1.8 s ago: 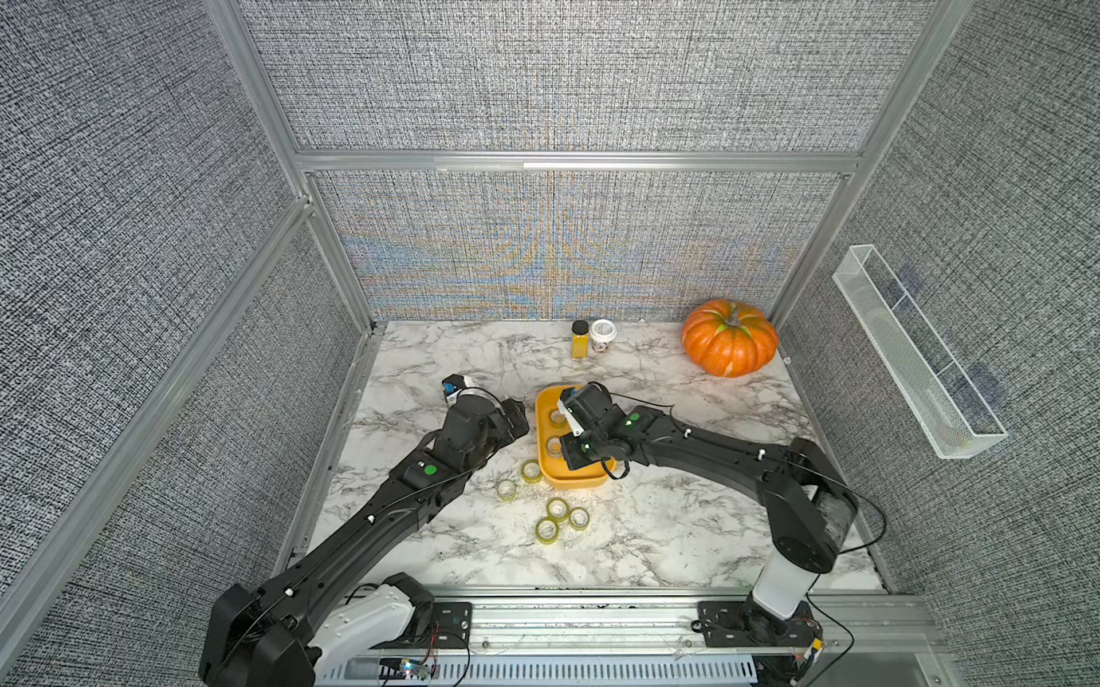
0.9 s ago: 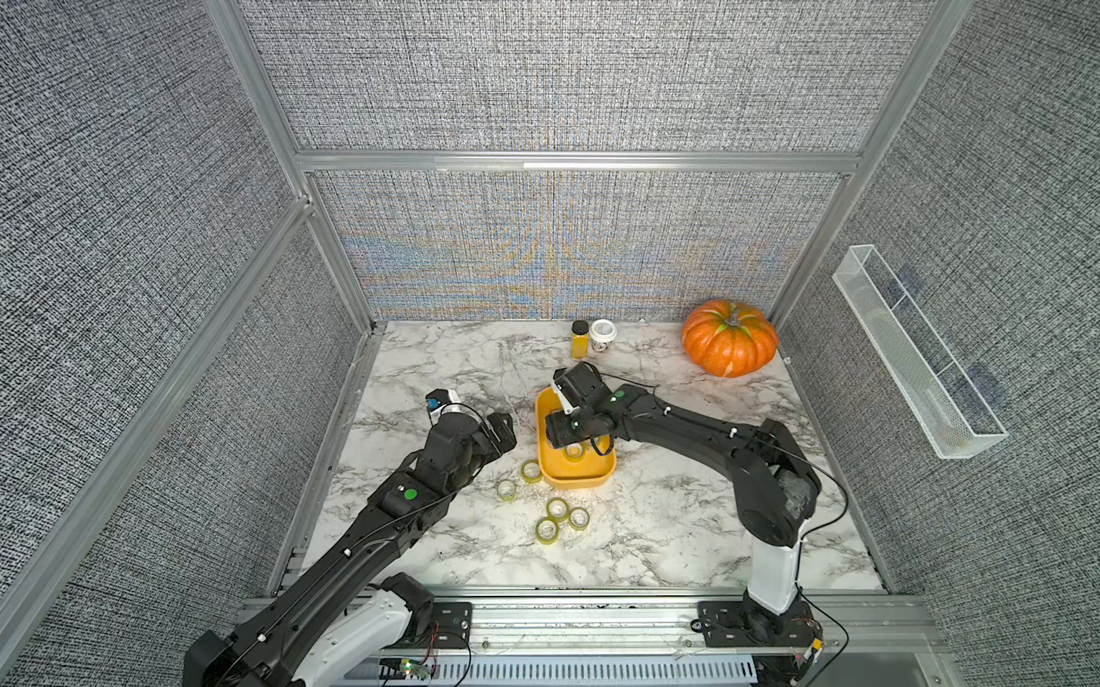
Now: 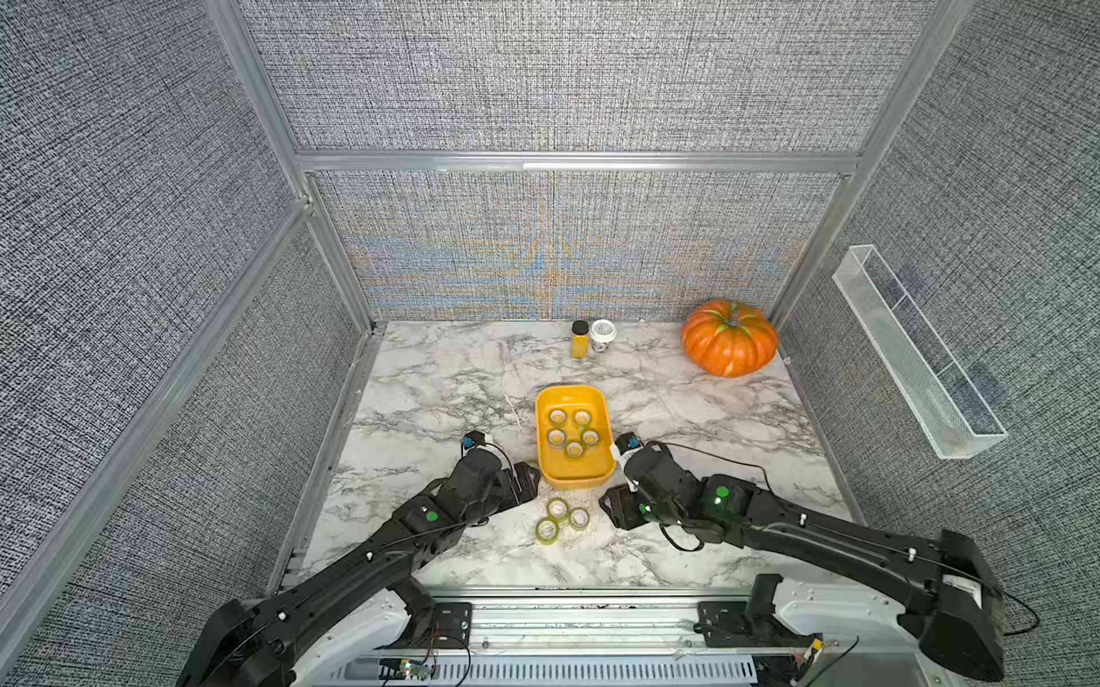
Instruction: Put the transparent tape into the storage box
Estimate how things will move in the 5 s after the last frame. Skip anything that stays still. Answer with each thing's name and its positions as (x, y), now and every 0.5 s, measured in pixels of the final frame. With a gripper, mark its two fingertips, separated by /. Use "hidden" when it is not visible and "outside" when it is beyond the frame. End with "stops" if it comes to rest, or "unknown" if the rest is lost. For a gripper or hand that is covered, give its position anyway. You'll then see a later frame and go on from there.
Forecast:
transparent tape roll: (579, 517) (580, 517) (594, 518) (600, 519) (600, 519) hidden hidden hidden hidden (572, 426) (572, 428)
robot's left gripper: (501, 488)/(538, 474) (504, 491)/(540, 476) (530, 472)/(565, 457) (551, 452)/(586, 437) (506, 444)/(546, 427) (477, 472)/(516, 454) (472, 476)/(511, 457) (478, 480)/(516, 461) stops
robot's right gripper: (600, 503)/(622, 496) (584, 516)/(603, 510) (592, 519)/(612, 513) (624, 519)/(645, 515) (599, 527)/(618, 518) (587, 530)/(602, 522) (606, 514)/(609, 513) (579, 444)/(582, 443) (555, 428)/(573, 422) (570, 459)/(591, 450) (587, 521)/(606, 514)

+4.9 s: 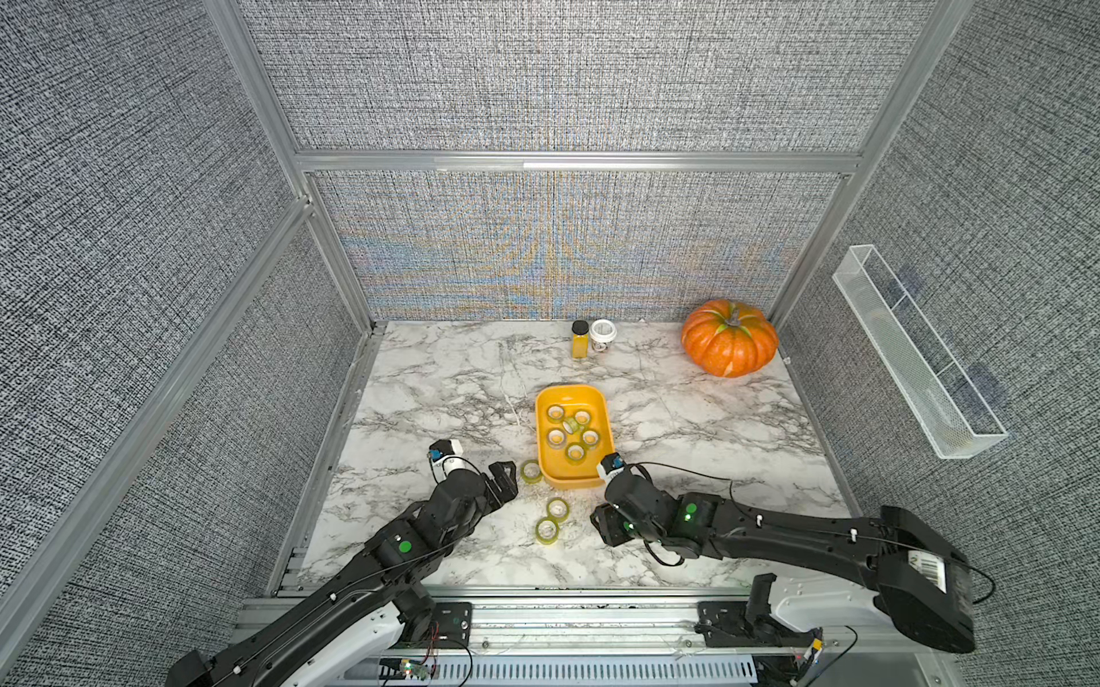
transparent tape roll: (557, 508) (557, 508) (557, 508) (560, 510) (577, 518) (593, 521) (593, 522) hidden hidden hidden hidden
robot's left gripper: (477, 484)/(514, 465) (480, 485)/(517, 466) (480, 484)/(516, 465) (481, 484)/(518, 465) (478, 485)/(515, 466) (483, 486)/(520, 468) (485, 484)/(521, 466) (483, 485)/(520, 467) (482, 457)/(521, 439) (470, 447)/(508, 427) (468, 461)/(506, 441)
robot's right gripper: (591, 519)/(610, 512) (563, 509)/(586, 503) (579, 516)/(603, 510) (573, 514)/(596, 508) (568, 513)/(591, 507) (606, 516)/(630, 511) (580, 526)/(597, 519) (586, 517)/(590, 515) (589, 461)/(593, 459) (571, 422)/(575, 421) (568, 414)/(571, 413)

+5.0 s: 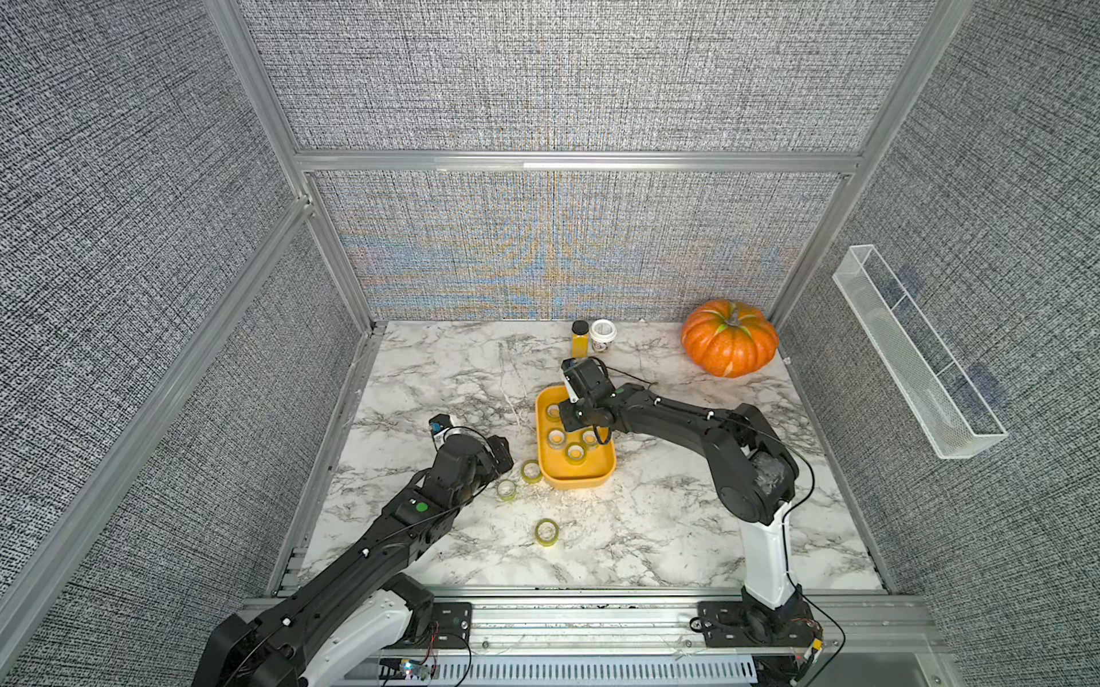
robot's right gripper: (567, 413)/(571, 412) (559, 428)/(563, 427) (573, 425)/(576, 423) (560, 434)/(577, 428) (571, 442)/(578, 439) (570, 426)/(576, 424) (564, 413)/(569, 412) (560, 412)/(566, 410) (578, 418)/(585, 416) (594, 423)/(598, 421) (583, 440)/(587, 439)

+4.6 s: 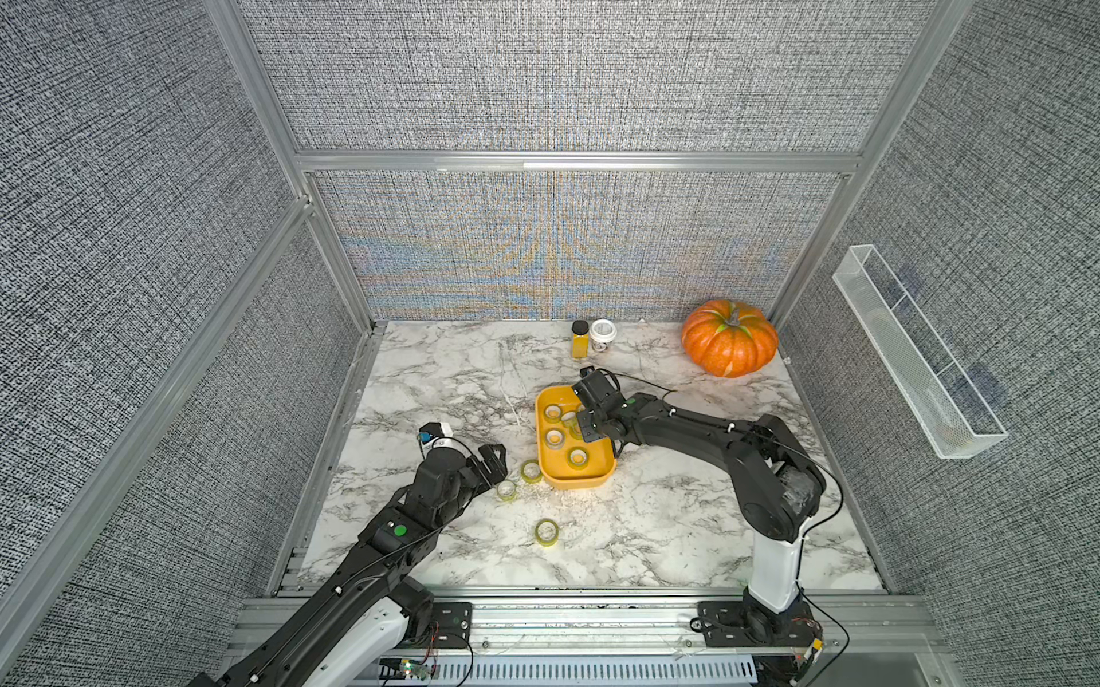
transparent tape roll: (547, 532) (547, 532) (547, 532) (547, 532) (551, 533) (572, 534) (588, 514) (587, 464) (586, 444) (582, 451) (579, 455)
robot's left gripper: (467, 467)/(503, 448) (467, 468)/(504, 449) (467, 467)/(504, 449) (470, 488)/(506, 471) (475, 500)/(512, 483) (479, 506)/(511, 491) (480, 497)/(506, 486) (483, 489)/(501, 482) (487, 482)/(508, 475) (486, 480)/(500, 475) (494, 473)/(498, 471)
robot's right gripper: (593, 420)/(597, 419) (586, 446)/(590, 444) (578, 436)/(592, 431) (575, 501)/(599, 492) (544, 532)/(567, 521) (581, 532)/(589, 529) (588, 509)/(592, 507) (600, 440)/(604, 439) (585, 445)/(589, 444) (584, 432)/(604, 426) (624, 450)/(644, 444)

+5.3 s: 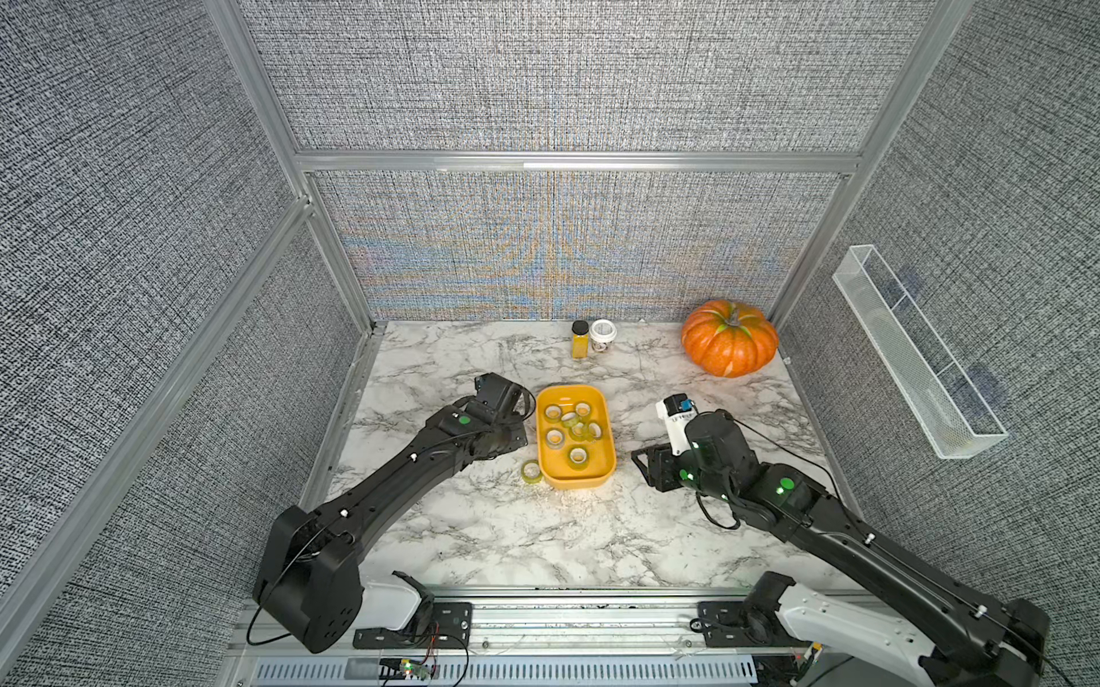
robot's left gripper: (509, 437)/(513, 436) (553, 431)/(557, 430) (544, 427)/(586, 422) (479, 439)/(524, 427) (424, 472)/(469, 450) (432, 474)/(476, 452) (437, 473)/(480, 451) (424, 472)/(468, 449) (416, 470)/(461, 445) (429, 473)/(472, 449) (442, 474)/(483, 453)
robot's right gripper: (632, 455)/(653, 450) (639, 472)/(659, 469) (638, 478)/(658, 475) (579, 508)/(599, 499) (507, 492)/(528, 481) (518, 471)/(539, 464) (509, 479)/(529, 469) (512, 482)/(530, 473) (515, 479)/(519, 477) (552, 422)/(557, 420) (548, 434)/(568, 426)

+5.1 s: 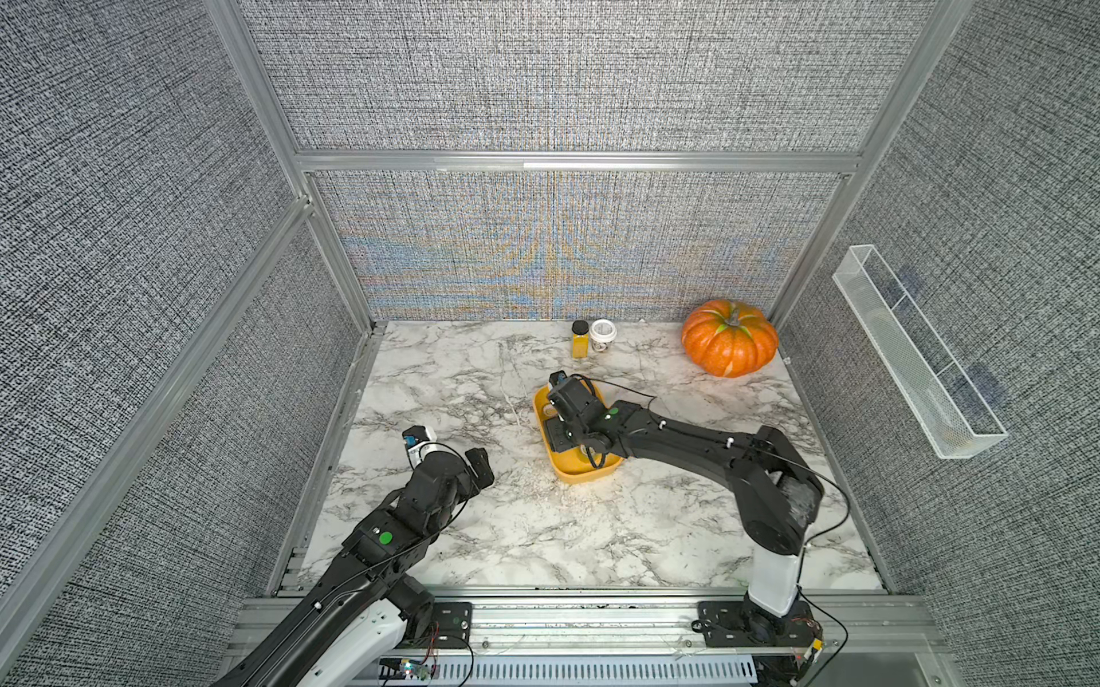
robot's left gripper: (443, 472)/(484, 452) (423, 441)/(471, 428) (406, 425)/(454, 417) (403, 414)/(448, 409) (389, 415)/(434, 408) (395, 409)/(439, 404) stops
robot's right gripper: (548, 430)/(573, 421) (638, 423)/(684, 419) (688, 428)/(736, 430) (705, 422)/(751, 428) (710, 411)/(755, 417) (708, 412)/(752, 417) (708, 411)/(752, 416) (708, 411)/(752, 416) (708, 411)/(752, 416) (702, 413)/(745, 414) (700, 413)/(743, 413)

